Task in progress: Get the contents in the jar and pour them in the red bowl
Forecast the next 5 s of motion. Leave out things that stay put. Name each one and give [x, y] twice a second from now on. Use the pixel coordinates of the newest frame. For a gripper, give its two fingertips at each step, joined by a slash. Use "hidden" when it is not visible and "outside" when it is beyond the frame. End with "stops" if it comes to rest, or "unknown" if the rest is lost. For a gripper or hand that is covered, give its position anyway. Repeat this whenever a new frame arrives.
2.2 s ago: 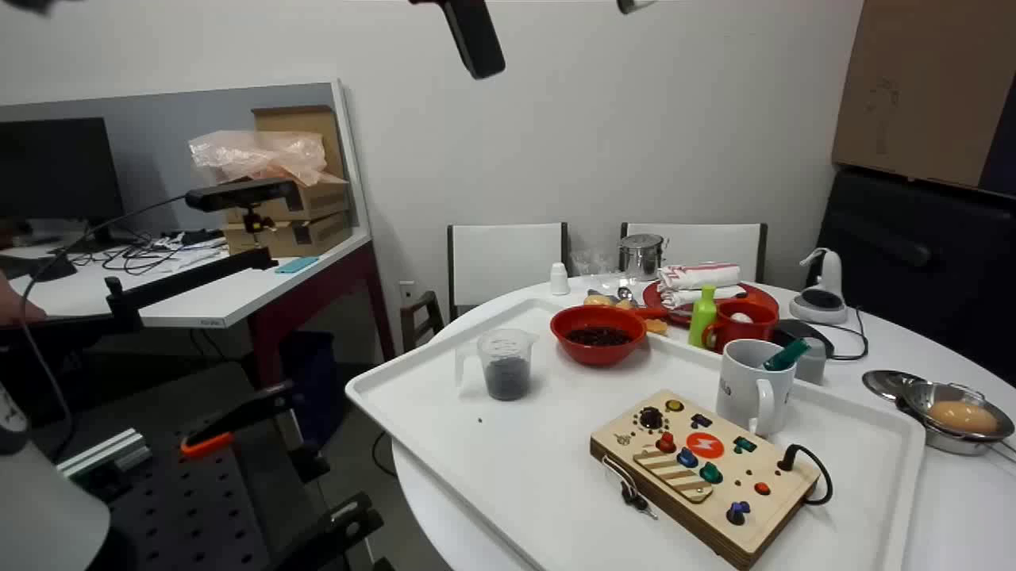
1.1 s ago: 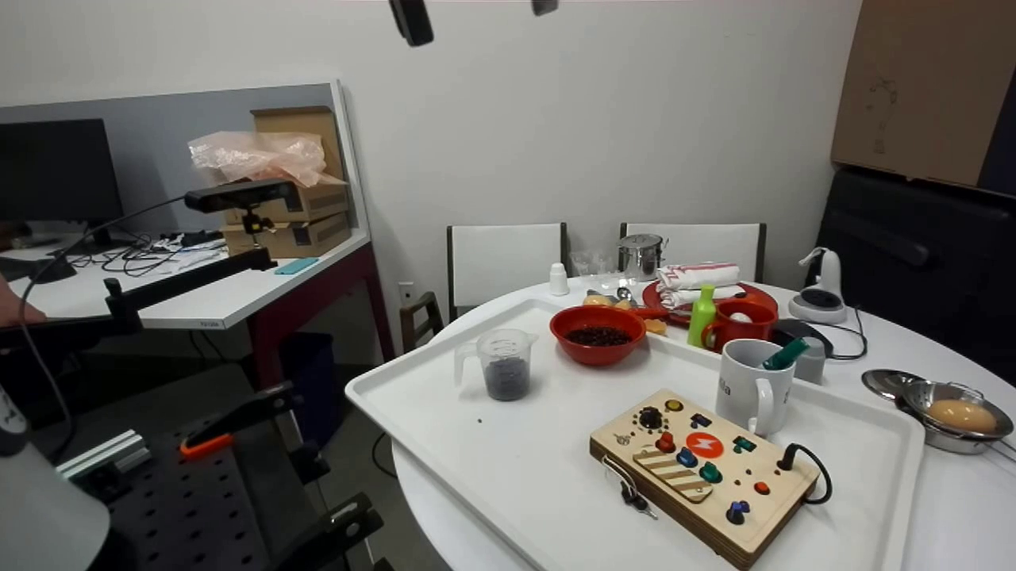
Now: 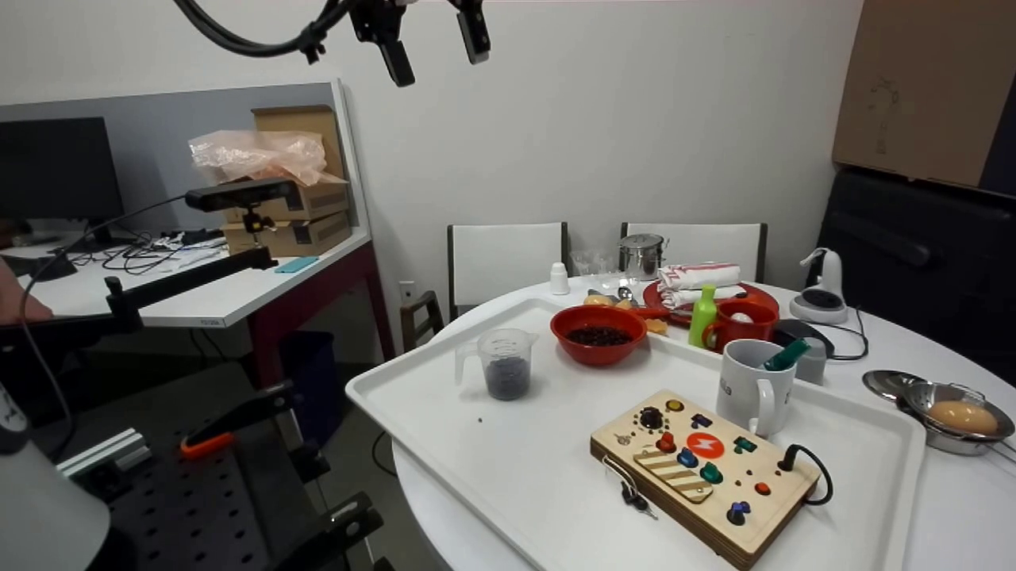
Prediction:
gripper: [483, 63]/[415, 86] [456, 93]/[405, 94] [428, 162]/[409, 159] [426, 227]/[424, 228] [424, 237]/[422, 235] [416, 274]/[411, 261] [424, 290]/[415, 276] [455, 313]/[445, 299] [459, 320]/[450, 304] [456, 337]/[443, 313] [452, 342]/[437, 320]

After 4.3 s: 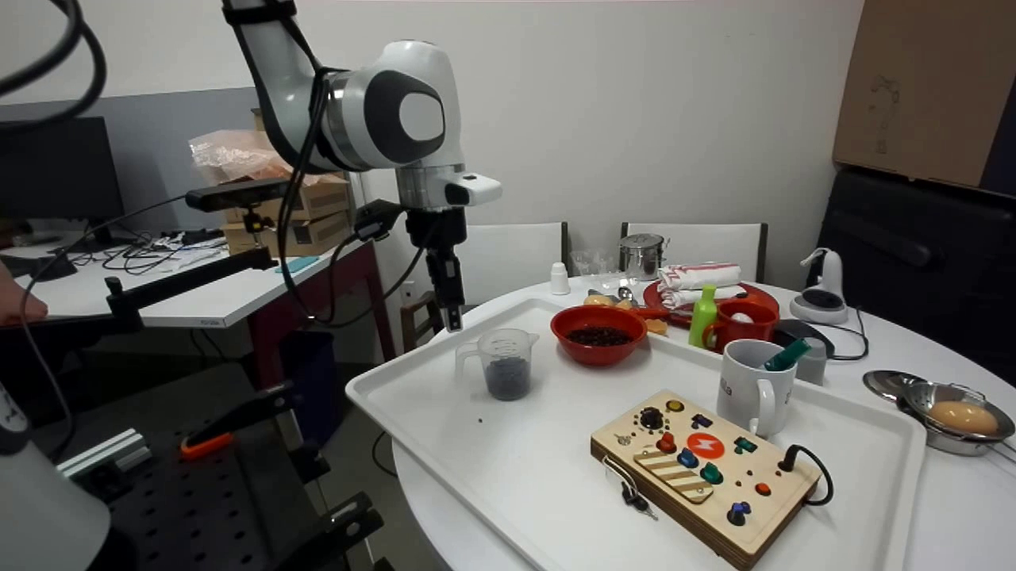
clear plastic measuring jar: [505, 363] [505, 363] [505, 363] [505, 363] [505, 363] [505, 363] [505, 363] [505, 363] [504, 364] [503, 365] [510, 340]
gripper: [456, 329]/[445, 307] [458, 343]/[444, 321] [444, 346]/[430, 324] [462, 356]/[448, 334] [468, 369]/[455, 346] [476, 367]/[465, 343] [478, 366]/[469, 342] [476, 370]/[468, 349] [470, 371]/[467, 364] [468, 371]/[466, 364] [477, 351]/[473, 344]

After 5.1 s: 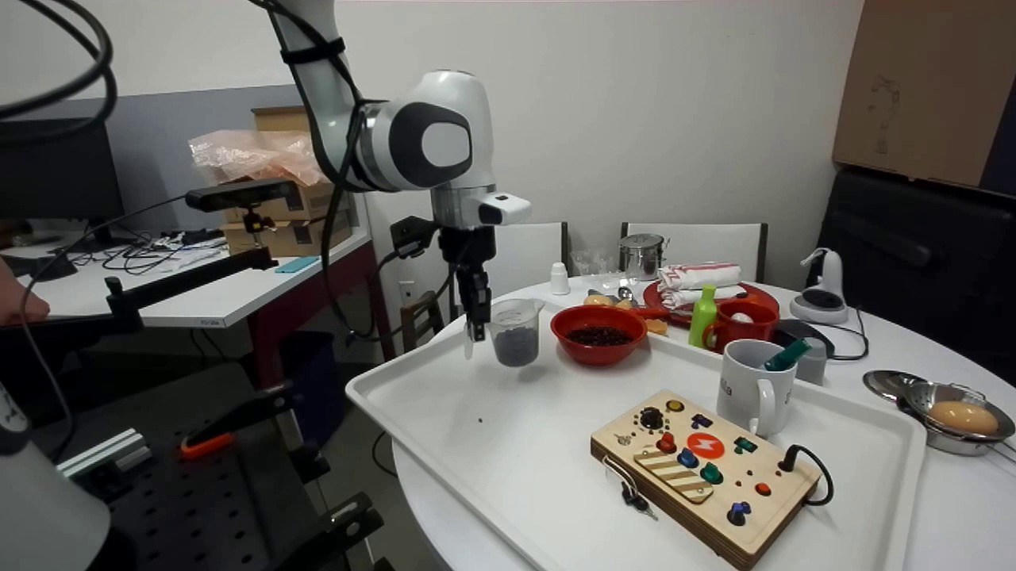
clear plastic measuring jar: [513, 332] [535, 299] [557, 267] [578, 244] [594, 260] [620, 257] [633, 255] [631, 257] stops
gripper: [480, 342]/[477, 335] [509, 309]/[502, 305] [556, 256]/[544, 256] [557, 251]/[546, 252] [585, 262]/[570, 265] [632, 247]/[614, 255] [639, 244]/[622, 253] [658, 222]/[642, 235] [631, 229]/[619, 241] [640, 241]/[630, 252] [643, 224]/[636, 235]

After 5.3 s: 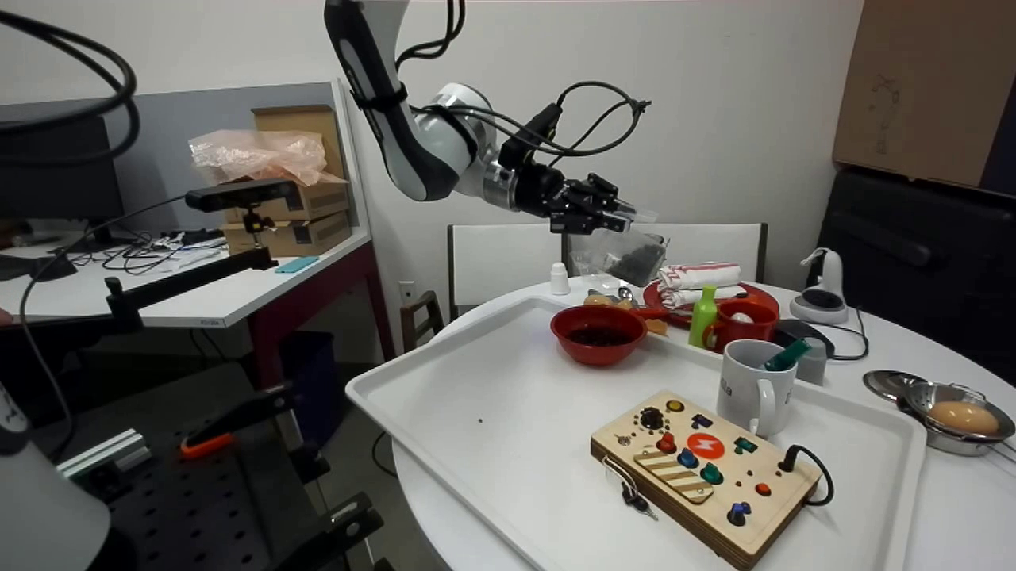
clear plastic measuring jar: [622, 252] [621, 254] [622, 256] [618, 253] [611, 247] [612, 243] [615, 237] [616, 228] [616, 220] [618, 218] [619, 249]
gripper: [637, 214]/[630, 224] [636, 216]/[629, 226] [637, 219]/[632, 228] [613, 206]/[609, 214] [603, 195]/[601, 202] [610, 199]/[607, 206] [612, 186]/[610, 193] [609, 179]/[607, 185] [606, 171]/[604, 177] [603, 169]/[602, 176] [622, 204]/[619, 213]

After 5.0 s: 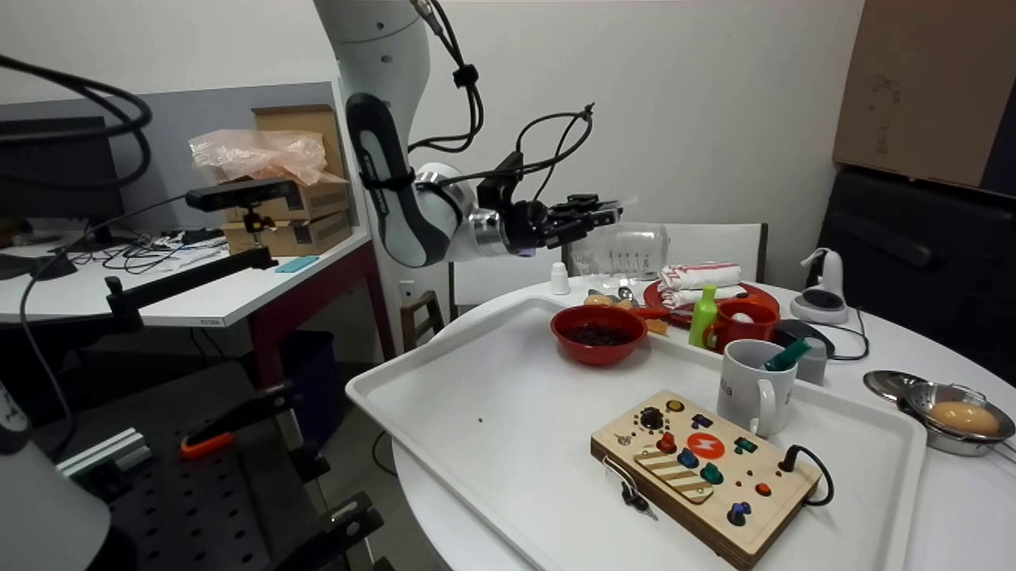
clear plastic measuring jar: [619, 249] [625, 257] [625, 264] [623, 278] [625, 308] [623, 314] [621, 320] [632, 317] [638, 327] [642, 338] [647, 339]
red bowl: [599, 335] [599, 335] [599, 335] [599, 335] [597, 334] [589, 331] [582, 328] [577, 326] stops
gripper: [622, 204]/[619, 213] [649, 210]/[643, 220] [643, 231]/[633, 242] [640, 240]/[628, 251] [653, 288]/[634, 297] [669, 299]/[649, 307] [632, 321]/[614, 324] [639, 323]/[622, 323] [633, 331]/[617, 330] [642, 351]/[627, 348] [656, 348]/[620, 341]

